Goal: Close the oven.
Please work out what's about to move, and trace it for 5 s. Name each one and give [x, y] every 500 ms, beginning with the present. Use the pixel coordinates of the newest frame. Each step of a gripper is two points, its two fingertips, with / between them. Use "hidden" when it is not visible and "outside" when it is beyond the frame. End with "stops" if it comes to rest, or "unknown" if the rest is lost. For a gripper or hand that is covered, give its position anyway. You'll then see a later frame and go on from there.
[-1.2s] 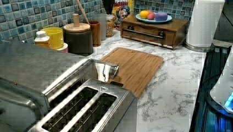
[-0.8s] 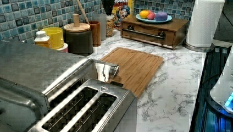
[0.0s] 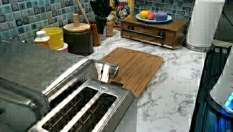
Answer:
stainless steel oven door: [87, 69] [87, 69] [87, 69] [87, 69] [87, 69] [87, 69] [87, 69] [87, 69] [87, 69] [86, 66] [84, 60]
black robot gripper: [100, 34]/[102, 32] [99, 43]/[102, 40] [93, 46]/[96, 42] [96, 56]/[99, 52] [99, 64]/[102, 59] [98, 66]/[100, 61] [96, 66]/[99, 62] [94, 68]/[97, 63] [92, 68]/[95, 63] [90, 63]/[93, 58] [88, 54]/[90, 51]

